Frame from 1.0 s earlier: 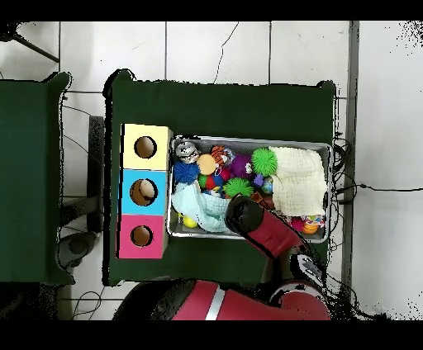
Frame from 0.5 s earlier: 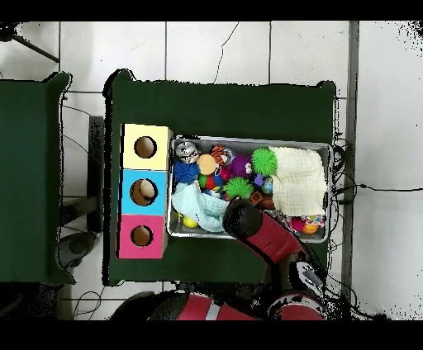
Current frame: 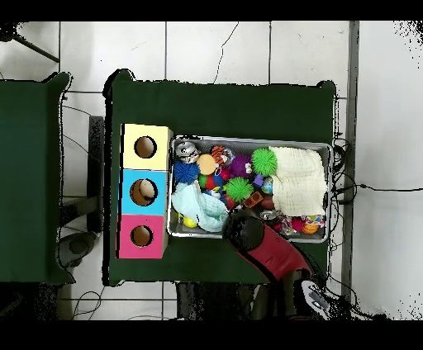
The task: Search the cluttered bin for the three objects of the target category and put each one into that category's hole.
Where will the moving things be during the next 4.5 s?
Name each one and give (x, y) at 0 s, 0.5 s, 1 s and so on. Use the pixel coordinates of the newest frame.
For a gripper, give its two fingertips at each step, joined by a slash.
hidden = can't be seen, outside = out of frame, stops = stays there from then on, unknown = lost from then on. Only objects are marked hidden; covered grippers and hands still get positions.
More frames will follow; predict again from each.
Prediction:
gripper: (243, 212)/(253, 220) (252, 206)/(262, 214) (252, 205)/(261, 213) (252, 205)/(261, 213) (251, 206)/(261, 213) (249, 209)/(259, 216) (249, 211)/(259, 218) (250, 211)/(260, 218) (251, 210)/(260, 217) (248, 208)/(258, 215)

